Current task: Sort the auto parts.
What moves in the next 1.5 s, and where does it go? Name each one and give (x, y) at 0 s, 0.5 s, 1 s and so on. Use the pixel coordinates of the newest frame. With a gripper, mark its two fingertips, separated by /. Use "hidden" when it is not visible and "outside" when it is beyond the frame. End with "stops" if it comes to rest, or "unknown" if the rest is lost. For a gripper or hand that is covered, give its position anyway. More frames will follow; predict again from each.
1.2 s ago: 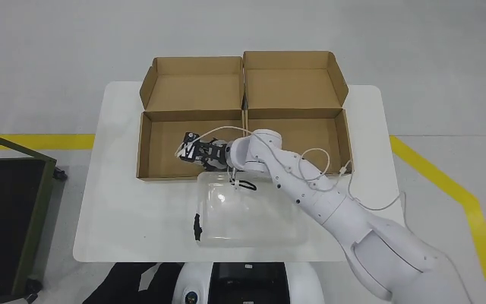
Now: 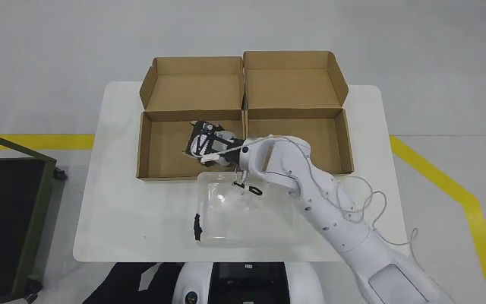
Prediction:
robot's right gripper: (184, 155)/(195, 125) (240, 148)/(276, 101) (288, 167)/(333, 131) (317, 183)/(365, 154)

